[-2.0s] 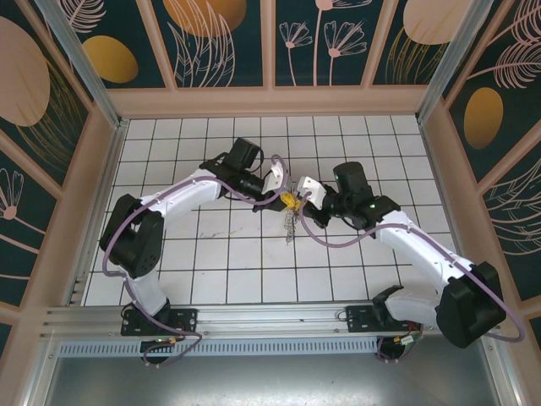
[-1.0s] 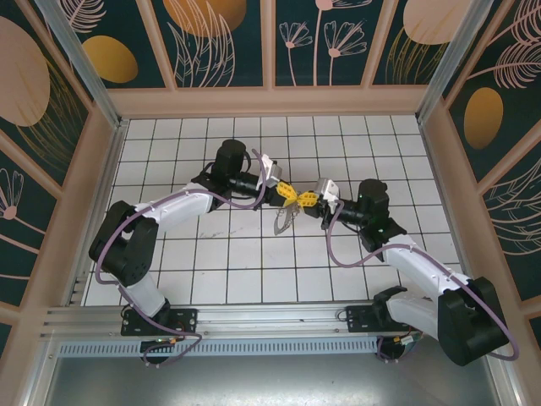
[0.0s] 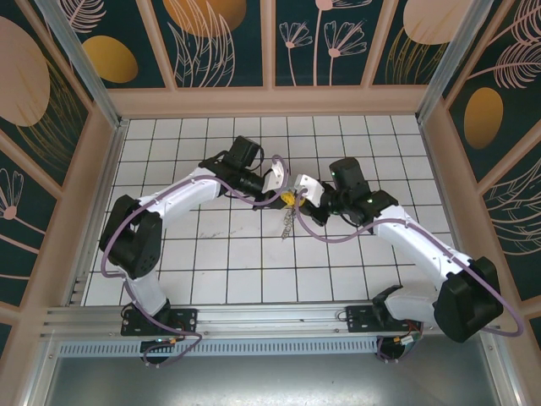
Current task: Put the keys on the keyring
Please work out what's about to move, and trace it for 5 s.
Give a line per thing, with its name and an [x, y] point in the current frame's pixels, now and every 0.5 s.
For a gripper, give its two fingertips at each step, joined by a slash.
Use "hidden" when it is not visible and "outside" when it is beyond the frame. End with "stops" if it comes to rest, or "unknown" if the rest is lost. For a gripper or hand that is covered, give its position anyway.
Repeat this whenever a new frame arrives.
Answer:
metal keyring holder with keys: [290, 215] [290, 214] [289, 213] [296, 214] [290, 219] [292, 218] [293, 236] stops
robot's left gripper: [293, 203]/[293, 204] [297, 202]/[297, 202] [296, 198]/[296, 199] [295, 197]/[295, 198] [289, 200]/[289, 201] [296, 203]/[296, 204] [309, 232]/[308, 236] [262, 179]/[275, 205] [168, 176]/[199, 179] [156, 186]/[187, 187] [146, 184]/[176, 181]
robot's right gripper: [296, 204]/[296, 203] [298, 204]/[300, 200] [297, 201]/[299, 197] [302, 201]/[306, 194] [304, 195]/[307, 190] [333, 182]/[338, 180] [359, 187]/[365, 189] [375, 174]/[389, 179] [374, 184]/[388, 187] [362, 185]/[390, 188] [364, 182]/[392, 186]

